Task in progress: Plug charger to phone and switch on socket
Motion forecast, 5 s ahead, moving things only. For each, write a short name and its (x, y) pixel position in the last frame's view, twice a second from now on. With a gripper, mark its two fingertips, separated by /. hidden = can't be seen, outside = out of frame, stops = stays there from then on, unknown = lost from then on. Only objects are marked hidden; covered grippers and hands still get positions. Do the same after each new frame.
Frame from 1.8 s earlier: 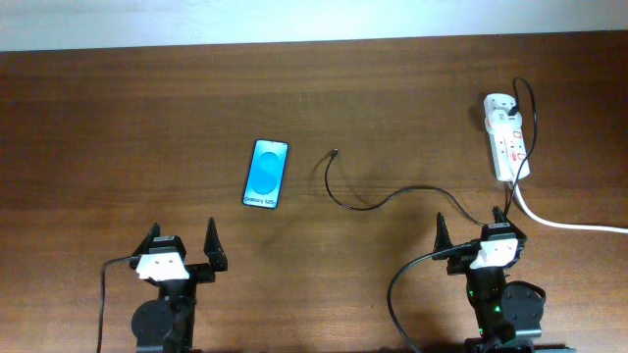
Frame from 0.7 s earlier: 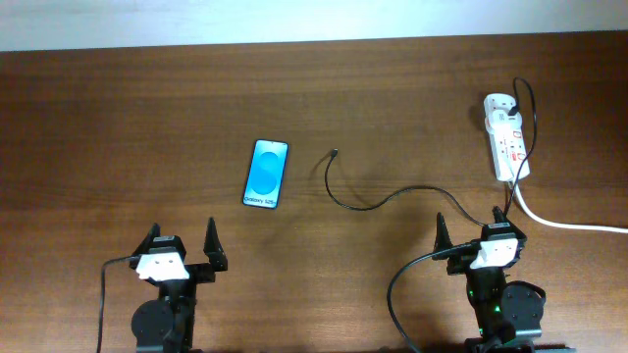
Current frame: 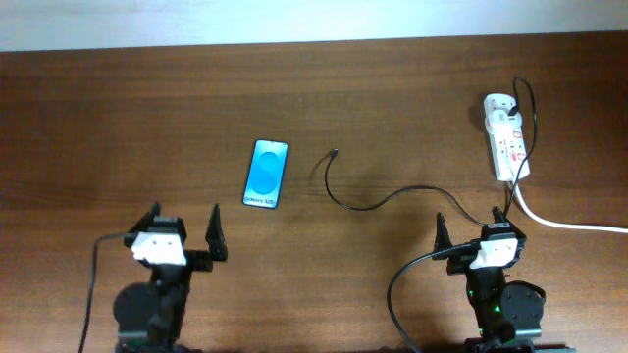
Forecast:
blue-screen smartphone: (265, 174) (265, 174) (265, 174) (267, 172) (275, 165) (284, 158) (291, 148) (295, 134) (298, 128) (294, 154) (299, 167)
robot's left gripper: (160, 208)/(215, 209) (192, 108)/(240, 109) (245, 167)/(285, 165) (247, 175)/(285, 177) (250, 177)/(283, 179) (252, 157)/(286, 158) (300, 157)/(329, 139) (266, 147)/(282, 113) (300, 138)/(308, 98) (282, 172)/(299, 142) (297, 180)/(317, 152)
robot's right gripper: (441, 214)/(494, 209) (441, 214)/(494, 209) (441, 214)/(494, 209) (441, 214)/(494, 209) (441, 214)/(494, 209) (441, 214)/(494, 209) (445, 213)/(499, 210) (438, 199)/(482, 194) (371, 167)/(392, 174) (323, 156)/(344, 169) (317, 163)/(327, 168)

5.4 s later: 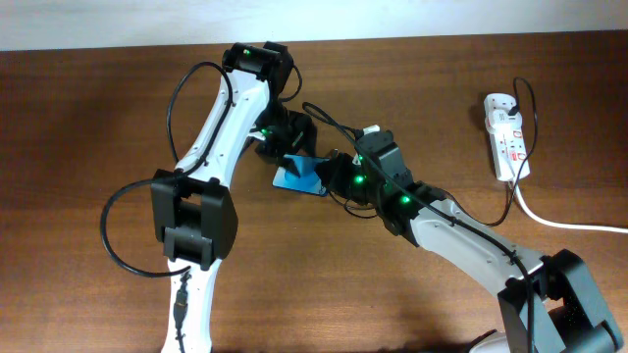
blue-screen smartphone: (304, 176) (394, 120) (359, 73) (352, 70) (352, 62) (299, 76) (237, 108) (249, 112) (250, 112) (262, 101) (277, 88)
black charger cable: (449, 193) (449, 193) (449, 193) (449, 193) (449, 193) (449, 193) (449, 193) (449, 193) (448, 190) (435, 190) (420, 191)
robot's left gripper: (300, 176)/(313, 157) (311, 133)/(322, 126) (337, 83)/(341, 73) (350, 58)/(354, 52) (355, 42)/(356, 40) (322, 84)/(323, 83) (233, 91)/(233, 89) (255, 94)/(256, 92) (255, 94)/(256, 92) (275, 85)/(276, 83) (288, 66)/(288, 65)
robot's right gripper: (319, 168)/(320, 169) (411, 121)/(411, 121) (379, 81)/(379, 81) (368, 82)/(368, 83) (368, 76)/(368, 77) (393, 94)/(405, 130) (334, 138)/(355, 145) (324, 160)/(334, 167) (325, 158)/(325, 158) (370, 174)/(370, 174) (289, 164)/(289, 164)

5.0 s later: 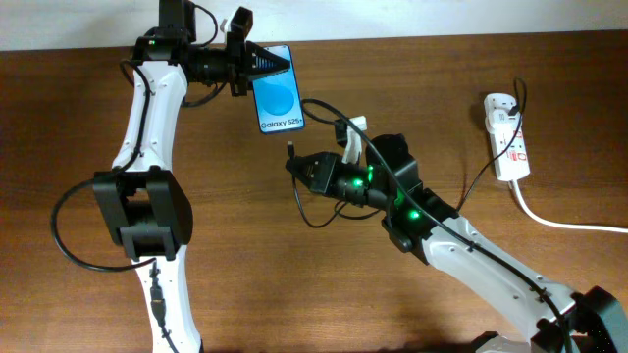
blue-screen smartphone: (277, 88) (277, 89) (278, 90) (280, 90) (282, 90) (283, 91) (286, 92) (288, 93) (289, 99) (289, 114) (289, 128)
robot's left gripper: (288, 66)/(288, 65) (288, 67)/(288, 66) (288, 67)/(289, 66) (290, 68)/(290, 66) (294, 69)/(294, 67) (294, 69)/(294, 68) (299, 71)/(299, 70) (301, 72)/(301, 70) (301, 72)/(302, 70) (303, 73)/(303, 71) (301, 89)/(302, 88)
robot's right gripper: (289, 164)/(289, 164) (284, 158)/(284, 158) (284, 159)/(285, 159) (292, 152)/(293, 152) (292, 155)/(292, 155) (292, 155)/(292, 155) (292, 155)/(292, 155) (292, 156)/(292, 156) (297, 151)/(297, 151) (305, 138)/(311, 141) (342, 146)/(359, 147)

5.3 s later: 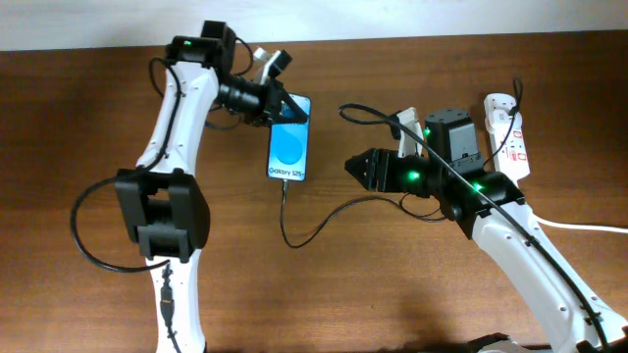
blue-screen smartphone: (289, 137) (301, 143) (302, 143) (296, 149) (291, 154) stops
robot's left gripper: (306, 119)/(307, 118) (322, 129)/(323, 128) (315, 140)/(317, 140) (307, 146)/(324, 138) (261, 139)/(297, 131) (203, 69)/(251, 62) (195, 74)/(243, 65) stops
robot's right gripper: (349, 165)/(369, 166) (349, 171)/(370, 173) (348, 170)/(369, 172) (348, 170)/(369, 172) (347, 170)/(369, 172) (433, 113)/(465, 121) (597, 128)/(626, 161) (541, 132)/(567, 156) (523, 138)/(552, 160) (519, 132)/(546, 156) (514, 136)/(542, 159)

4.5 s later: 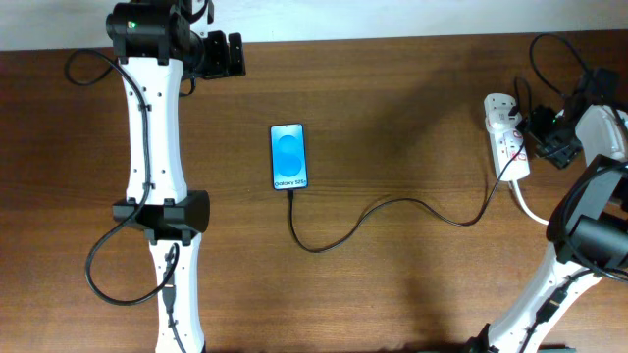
robot's left gripper: (195, 74)/(243, 65) (195, 74)/(243, 65) (195, 74)/(243, 65) (195, 74)/(243, 65) (195, 74)/(243, 65) (195, 74)/(243, 65) (195, 74)/(243, 65) (195, 74)/(243, 65) (195, 74)/(243, 65) (194, 67)/(245, 72) (172, 195)/(225, 209)
robot's right gripper: (519, 132)/(546, 156) (514, 136)/(542, 159) outside (484, 96)/(554, 81) (482, 110)/(557, 79) (491, 150)/(574, 99) (440, 201)/(498, 183) (435, 217)/(486, 207) stops

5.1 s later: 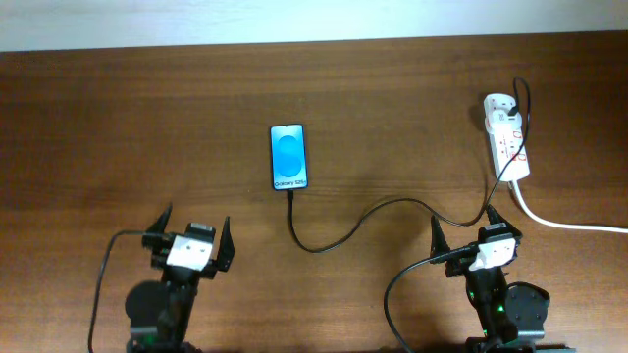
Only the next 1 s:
robot's left gripper: (172, 207)/(225, 219) (165, 220)/(219, 227) (165, 220)/(219, 227)

